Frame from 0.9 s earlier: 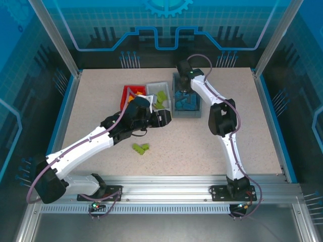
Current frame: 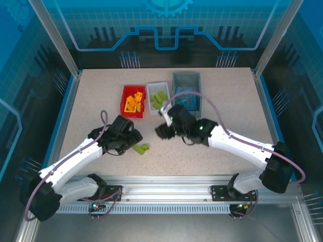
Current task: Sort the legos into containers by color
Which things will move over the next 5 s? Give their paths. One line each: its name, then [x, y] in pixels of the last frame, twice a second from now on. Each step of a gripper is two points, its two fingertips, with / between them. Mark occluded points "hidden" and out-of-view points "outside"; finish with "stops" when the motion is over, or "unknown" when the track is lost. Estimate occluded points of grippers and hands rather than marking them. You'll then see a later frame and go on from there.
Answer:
long green lego brick: [138, 149] [138, 149] [136, 150] [151, 113] [153, 108] [155, 102] [156, 99] [156, 99] [156, 99] hidden hidden
robot's left gripper: [127, 147]/[139, 139] [132, 153]/[140, 145] [133, 150]/[136, 147] [149, 110]/[152, 108] [161, 91]/[164, 90] [156, 94]/[165, 91] [134, 102]/[143, 98] [112, 136]/[121, 131] [111, 140]/[120, 134] [120, 130]/[129, 124] [124, 125]/[132, 120]
robot's right gripper: [158, 128]/[167, 122] [156, 150]/[164, 143] [156, 149]/[163, 142] [166, 129]/[175, 125] [168, 121]/[177, 119] [166, 124]/[175, 122] [145, 142]/[155, 137] [143, 149]/[153, 144] [146, 148]/[151, 146] [159, 105]/[164, 104] [159, 101]/[165, 99]

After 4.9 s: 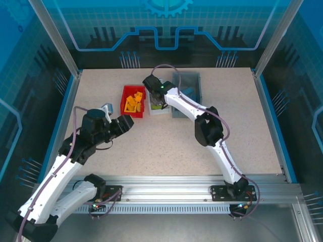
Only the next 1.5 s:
robot's left gripper: [124, 125]/[132, 120] [123, 125]/[132, 120] [103, 122]/[115, 109] [92, 125]/[108, 117]
robot's right gripper: [159, 100]/[164, 98] [157, 100]/[166, 97] [190, 97]/[211, 95] [223, 123]/[241, 127]

